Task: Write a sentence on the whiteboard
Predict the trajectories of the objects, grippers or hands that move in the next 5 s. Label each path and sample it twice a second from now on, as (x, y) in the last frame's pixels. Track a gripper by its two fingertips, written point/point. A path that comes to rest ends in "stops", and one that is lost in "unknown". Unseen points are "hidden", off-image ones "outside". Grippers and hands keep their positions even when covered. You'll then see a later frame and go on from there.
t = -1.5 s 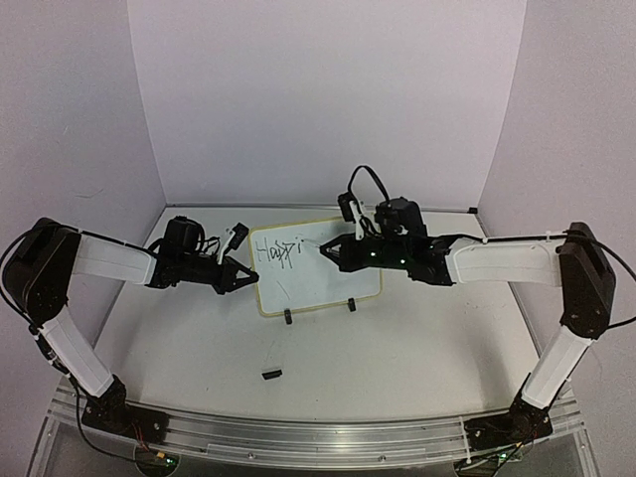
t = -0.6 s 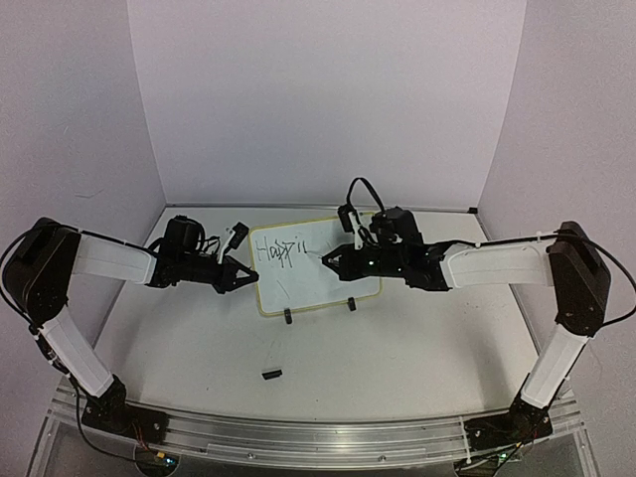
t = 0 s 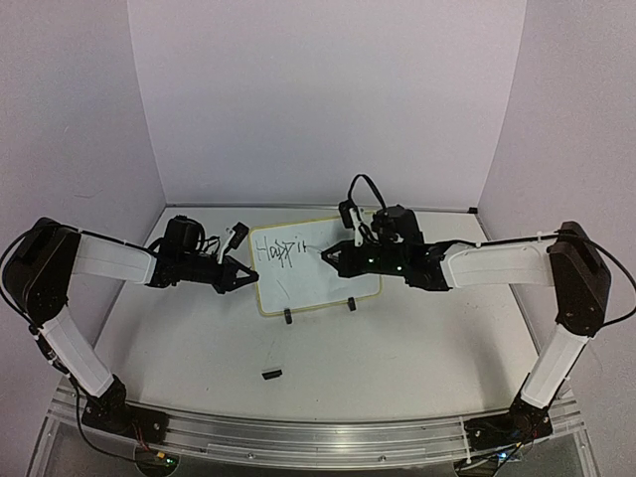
white marker pen: (319, 251) (323, 255) (327, 258) (329, 255) (331, 252) (333, 250) (334, 248) (332, 248) (331, 253) (337, 255) (342, 244)
right gripper: (322, 252)/(321, 257) (326, 255)/(325, 260) (330, 258)/(329, 263) (332, 256)/(331, 261) (334, 252)/(333, 257) (336, 251)/(335, 256) (337, 249)/(336, 254) (335, 248)/(334, 253) (334, 253)/(333, 258) (339, 256)/(338, 260) (345, 245)/(344, 249)

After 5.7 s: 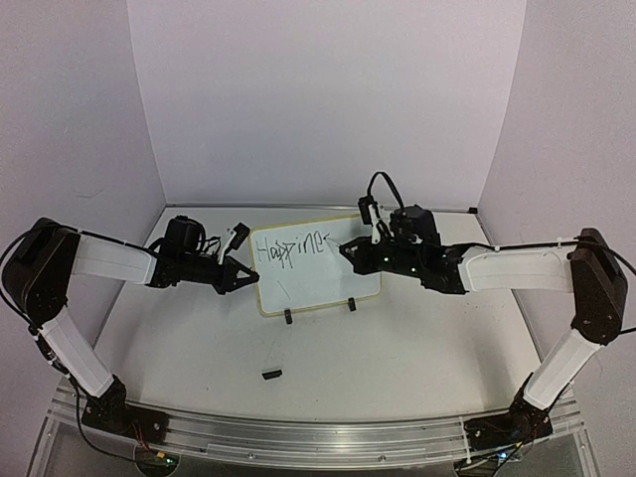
white marker pen: (337, 245) (340, 253) (344, 251) (350, 240) (348, 243) (348, 246) (350, 249) (351, 253) (357, 246) (366, 239) (368, 244)
right gripper: (340, 246)/(339, 251) (343, 253)/(342, 258) (347, 252)/(346, 257) (353, 241)/(352, 245) (351, 243)/(350, 248) (351, 246)/(350, 251) (353, 250)/(352, 254) (353, 254)/(352, 258) (360, 247)/(359, 252) (369, 240)/(368, 245) (370, 244)/(369, 249)

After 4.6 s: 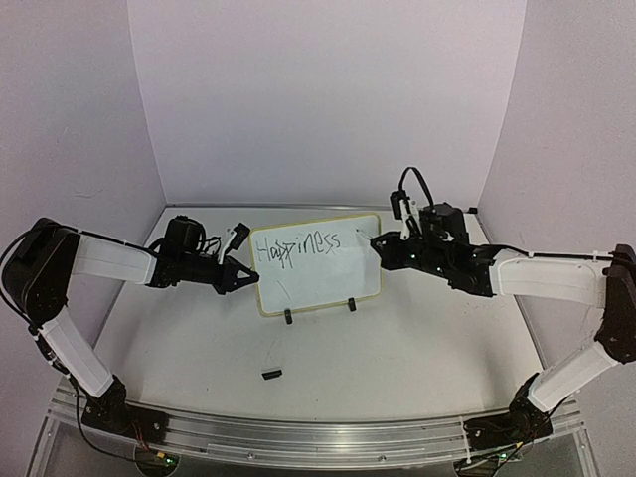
white marker pen: (369, 238) (367, 245) (368, 254) (369, 247) (365, 243) (366, 245) (369, 251) (370, 253) (370, 249) (371, 245) (373, 242)
right gripper: (371, 240)/(370, 244) (369, 245)/(368, 250) (370, 254)/(369, 259) (371, 247)/(370, 252) (367, 243)/(366, 248) (368, 246)/(367, 250) (371, 251)/(370, 256) (372, 253)/(371, 258) (372, 249)/(371, 254) (373, 245)/(372, 250) (375, 242)/(374, 247)

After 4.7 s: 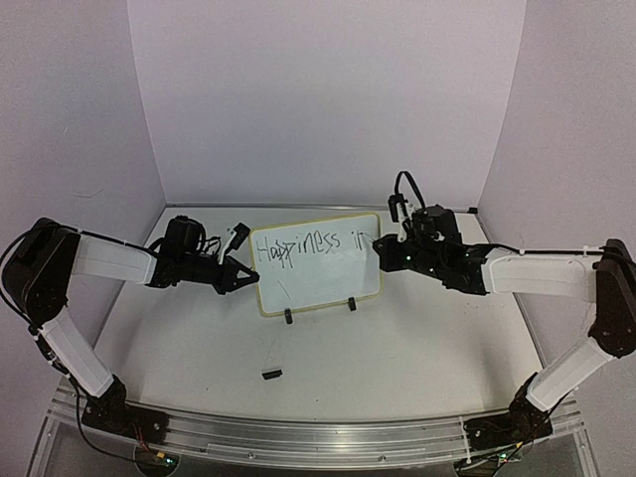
white marker pen: (372, 242) (375, 242) (378, 242) (379, 242) (325, 269) (290, 289) (284, 290) (280, 289) (283, 288) (287, 287) (290, 297)
right gripper: (374, 242)/(373, 247) (377, 242)/(376, 247) (380, 242)/(379, 247) (381, 242)/(380, 247) (328, 269)/(327, 274) (293, 290)/(292, 294) (287, 290)/(286, 294) (283, 289)/(282, 293) (286, 289)/(285, 293) (289, 288)/(289, 292) (293, 298)/(293, 302)

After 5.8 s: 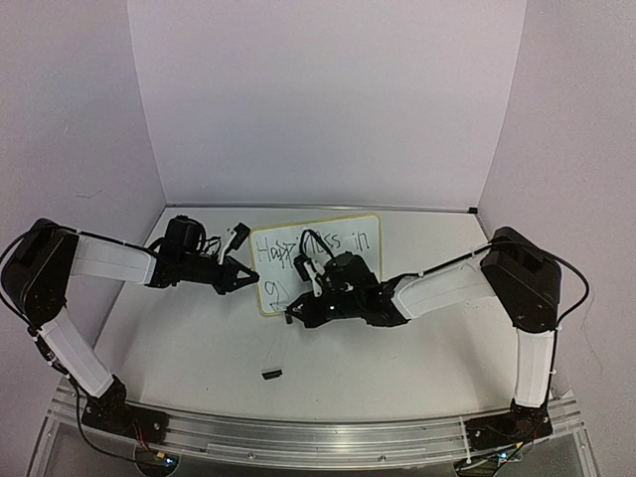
white marker pen: (284, 308) (287, 300) (290, 292) (293, 286) (296, 293) (297, 287) (305, 290) (302, 281) (306, 283) (309, 285) (311, 288)
right gripper: (287, 308)/(287, 312) (290, 300)/(290, 304) (293, 292)/(292, 296) (296, 286)/(295, 291) (299, 294)/(298, 298) (300, 287)/(299, 291) (308, 290)/(307, 295) (306, 281)/(305, 286) (309, 283)/(308, 287) (313, 285)/(312, 290) (314, 288)/(313, 292)

